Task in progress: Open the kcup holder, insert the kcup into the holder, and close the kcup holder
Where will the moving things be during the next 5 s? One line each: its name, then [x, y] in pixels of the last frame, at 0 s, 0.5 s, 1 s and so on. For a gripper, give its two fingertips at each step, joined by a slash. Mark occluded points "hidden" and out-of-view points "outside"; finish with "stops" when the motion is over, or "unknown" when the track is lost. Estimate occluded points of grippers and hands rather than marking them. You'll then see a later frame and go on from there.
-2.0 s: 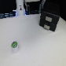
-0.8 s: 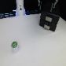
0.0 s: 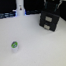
black drawer with silver handle: [49, 17] [49, 17] [49, 17] [49, 17] [49, 17] [49, 17] [49, 18] [49, 19] [49, 21] [48, 23] [48, 25]
white gripper with teal-padded fingers: [46, 8]/[55, 11] [46, 13]/[55, 16] [45, 17]/[54, 20] [46, 18]/[53, 20] [46, 19]/[53, 21] [46, 20]/[52, 22] [45, 22]/[52, 24] [44, 23]/[51, 25] [43, 26]/[51, 28] [42, 29]/[50, 32] [41, 32]/[50, 36]

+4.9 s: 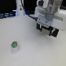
black drawer with silver handle: [48, 25] [47, 26] stops
white gripper with teal-padded fingers: [41, 32]/[50, 35] [40, 33]/[49, 38] [38, 32]/[49, 40] [34, 30]/[43, 41] [30, 30]/[35, 43] [26, 32]/[28, 45] [22, 34]/[21, 48] [17, 36]/[16, 52] [14, 39]/[12, 54] [14, 40]/[13, 55] [15, 41]/[14, 56]

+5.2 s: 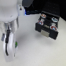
white K-cup with green lid: [15, 47] [15, 47] [15, 48] [15, 45] [21, 32] [29, 22] [38, 13] [45, 9] [49, 10] [51, 12] [51, 15]
white gripper with teal-padded fingers: [15, 42]/[14, 56] [16, 43]/[14, 56] [15, 45]/[14, 50] [16, 42]/[15, 48] [21, 30]/[22, 35] [28, 19]/[31, 24] [36, 10]/[41, 14] [42, 7]/[48, 9] [46, 7]/[53, 10] [48, 10]/[54, 12] [48, 13]/[54, 15]

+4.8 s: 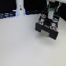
white K-cup with green lid: [51, 14] [50, 17] [49, 18] [49, 19] [49, 19] [49, 19] [49, 20] [49, 21] [48, 22] [48, 23] [48, 23]
white gripper with teal-padded fingers: [48, 11]/[54, 13] [47, 14]/[53, 17] [47, 16]/[52, 18] [47, 16]/[52, 19] [46, 17]/[52, 19] [46, 17]/[52, 20] [46, 19]/[52, 21] [46, 19]/[52, 21] [46, 17]/[55, 20] [44, 17]/[56, 21] [41, 21]/[53, 25]

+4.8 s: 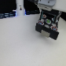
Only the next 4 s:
black drawer with silver handle: [48, 27] [48, 27] [48, 27] [48, 27] [48, 26] [48, 24] [48, 22] [49, 19] [49, 17]
white gripper with teal-padded fingers: [42, 19]/[54, 22] [40, 25]/[52, 30] [39, 31]/[52, 36] [40, 36]/[52, 39] [40, 37]/[51, 37] [43, 34]/[53, 34] [47, 31]/[55, 30] [48, 26]/[55, 24] [49, 22]/[55, 20]

